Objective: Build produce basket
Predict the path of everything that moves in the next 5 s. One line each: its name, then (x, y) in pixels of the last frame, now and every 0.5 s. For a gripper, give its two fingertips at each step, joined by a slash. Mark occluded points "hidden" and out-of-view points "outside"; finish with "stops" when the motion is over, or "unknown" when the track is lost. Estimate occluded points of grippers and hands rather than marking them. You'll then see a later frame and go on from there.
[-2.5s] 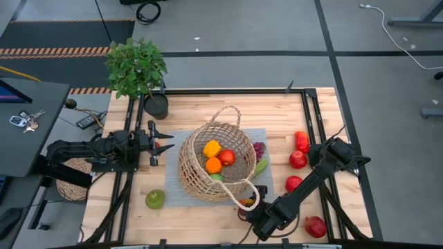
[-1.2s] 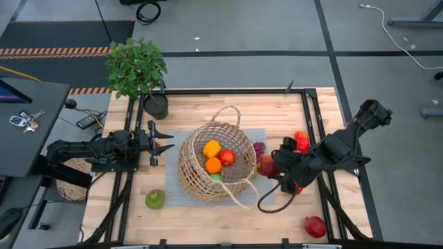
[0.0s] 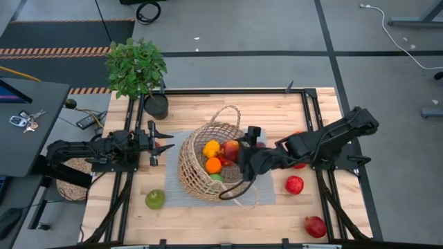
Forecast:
red and yellow apple: (231, 150) (232, 139) (232, 142) (231, 147) (229, 150) (226, 153) (219, 151) (213, 154) (206, 155) (201, 156) (197, 156)
robot's right gripper: (231, 159)/(233, 141) (234, 142)/(235, 129) (235, 143)/(235, 133) (235, 146)/(232, 139) (233, 149)/(229, 141) (233, 150)/(228, 143) (224, 148)/(219, 136) (217, 162)/(211, 147) (208, 163)/(205, 147) (201, 160)/(199, 141) (212, 153)/(213, 133)

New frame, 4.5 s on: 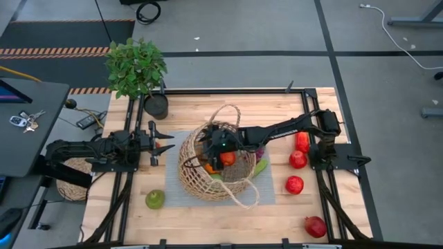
green cucumber: (258, 169) (258, 169) (258, 169) (258, 169) (258, 169) (258, 169) (258, 169) (258, 169) (258, 173) (258, 177) (258, 182)
robot's right gripper: (201, 160)/(199, 141) (212, 153)/(213, 133) (249, 155)/(250, 137) (266, 159)/(269, 142) (263, 168)/(264, 152) (260, 174)/(259, 158) (262, 172)/(260, 156) (262, 173)/(261, 158) (263, 174)/(262, 164) (264, 177)/(263, 170) (268, 182)/(267, 175)

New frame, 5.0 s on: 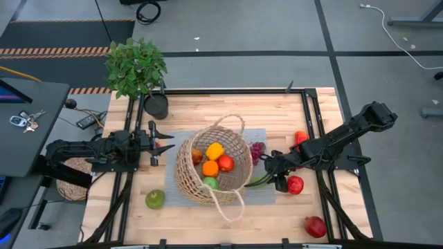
green cucumber: (258, 182) (259, 165) (256, 151) (240, 150) (235, 154) (235, 159) (234, 165) (232, 163) (230, 162) (228, 164) (227, 170)
robot's right gripper: (268, 182)/(267, 175) (275, 168)/(275, 160) (267, 151)/(268, 142) (246, 151)/(247, 143) (246, 153)/(246, 150) (246, 156)/(245, 154) (242, 165)/(242, 157) (241, 167)/(243, 157) (238, 168)/(240, 159) (237, 169)/(239, 160) (239, 177)/(241, 169)

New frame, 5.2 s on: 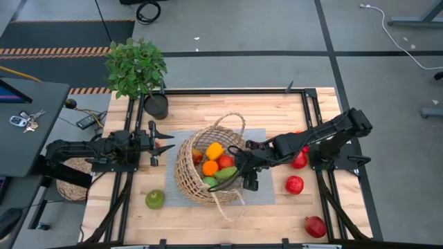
red pomegranate: (294, 185) (294, 185) hidden hidden hidden (294, 185) (294, 185) (291, 185) (286, 185) (273, 182) (258, 177)
robot's right gripper: (238, 175)/(239, 167) (239, 171)/(240, 157) (261, 164)/(265, 150) (278, 172)/(284, 157) (287, 185)/(294, 167) (294, 186)/(306, 171) (293, 189)/(304, 174) (287, 193)/(297, 178) (284, 192)/(291, 178) (270, 192)/(276, 173) (255, 187)/(262, 165)

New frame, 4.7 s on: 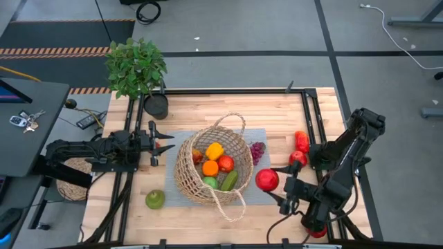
red pomegranate: (267, 180) (252, 176) (245, 177) (239, 163) (236, 157) (229, 160) (228, 160) (239, 157) (238, 153) (236, 155) (233, 157)
robot's right gripper: (264, 190)/(270, 169) (250, 187)/(255, 164) (245, 187)/(245, 168) (243, 167)/(237, 160) (240, 158)/(231, 160) (232, 172)/(222, 162) (232, 164)/(223, 146) (241, 167)/(234, 150) (241, 157)/(236, 137) (242, 169)/(235, 147) (236, 168)/(230, 147)

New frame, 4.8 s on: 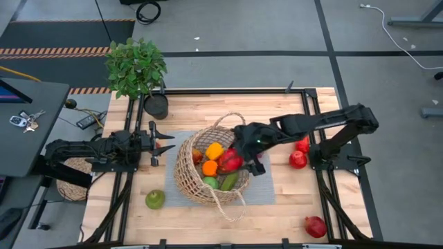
red pomegranate: (232, 159) (234, 153) (235, 149) (241, 151) (242, 154) (239, 156) (233, 158) (222, 151) (221, 153) (215, 143) (212, 141)
robot's left gripper: (175, 138)/(175, 145) (175, 138)/(175, 145) (175, 138)/(175, 145) (175, 138)/(175, 145) (175, 138)/(175, 145) (175, 138)/(175, 145) (175, 138)/(175, 145) (175, 138)/(175, 145) (172, 134)/(172, 141) (170, 131)/(169, 137) (184, 131)/(184, 137)
robot's right gripper: (237, 170)/(229, 150) (237, 164)/(232, 144) (238, 160)/(234, 140) (243, 163)/(239, 143) (244, 166)/(239, 147) (243, 168)/(235, 146) (236, 169)/(230, 148) (224, 158)/(220, 136) (226, 163)/(218, 141) (217, 151)/(215, 129) (211, 149)/(212, 130)

